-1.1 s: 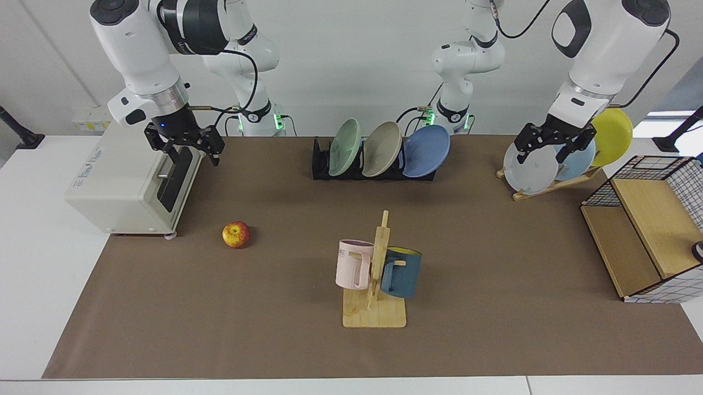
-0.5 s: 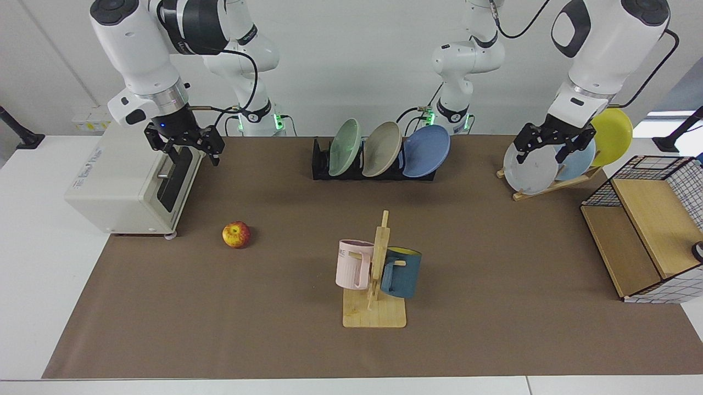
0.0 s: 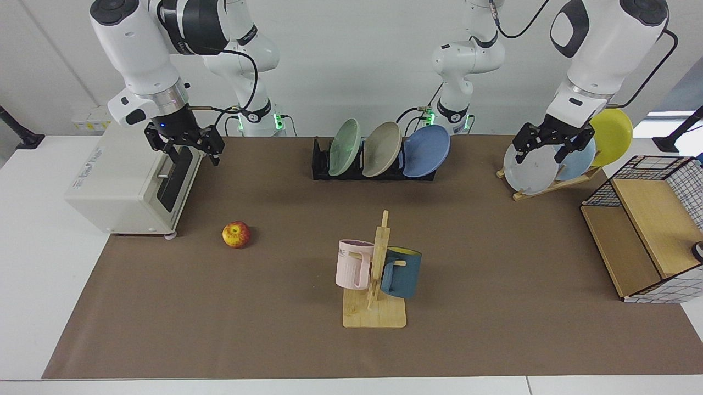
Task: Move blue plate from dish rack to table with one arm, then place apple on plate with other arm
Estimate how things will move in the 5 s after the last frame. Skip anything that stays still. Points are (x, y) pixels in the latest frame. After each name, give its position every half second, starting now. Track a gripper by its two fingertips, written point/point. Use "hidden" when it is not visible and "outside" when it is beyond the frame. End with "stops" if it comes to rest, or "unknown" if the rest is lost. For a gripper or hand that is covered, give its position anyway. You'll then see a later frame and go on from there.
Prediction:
blue plate: (425, 151) (425, 151) (425, 151) (425, 151) (425, 151) (427, 154) (431, 158) (449, 165) (442, 190) (403, 209) (376, 219)
red-yellow apple: (236, 234) (236, 234) (236, 234) (236, 234) (236, 234) (236, 234) (236, 234) (236, 234) (233, 230) (223, 221) (219, 213)
robot's left gripper: (519, 162)/(556, 162) (514, 162)/(550, 161) (457, 150)/(489, 148) (443, 150)/(473, 147) (438, 152)/(468, 149) (445, 156)/(459, 155) (451, 156)/(454, 156) (476, 156)/(479, 156) (475, 183)/(478, 183) (423, 211)/(426, 211) (402, 218)/(405, 217)
robot's right gripper: (179, 162)/(216, 164) (179, 162)/(216, 164) (184, 162)/(221, 164) (182, 169)/(219, 171) (197, 215)/(233, 216) (213, 238)/(245, 240) (227, 241)/(257, 242) (230, 240)/(253, 240) (227, 238)/(251, 238) (213, 225)/(240, 225) (211, 219)/(237, 220)

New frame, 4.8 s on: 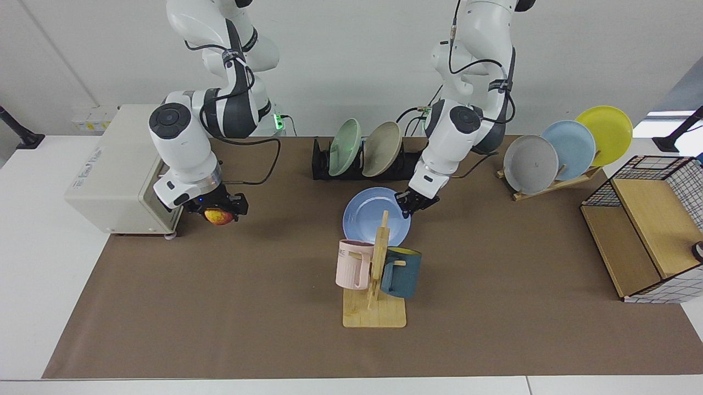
red-yellow apple: (219, 213) (219, 213) (243, 211) (285, 203) (334, 200) (365, 207) (375, 208) stops
robot's left gripper: (404, 217)/(407, 217) (400, 219)/(405, 219) (404, 221)/(431, 219) (461, 190)/(493, 187) (509, 158)/(545, 158) stops
robot's right gripper: (211, 219)/(237, 220) (211, 219)/(238, 220) (223, 218)/(249, 220) (272, 211)/(297, 214) (331, 202)/(355, 205) (354, 214)/(376, 216) (361, 215)/(389, 218) (336, 224)/(367, 229) (252, 221)/(287, 224) (192, 203)/(227, 202) (180, 171)/(216, 171)

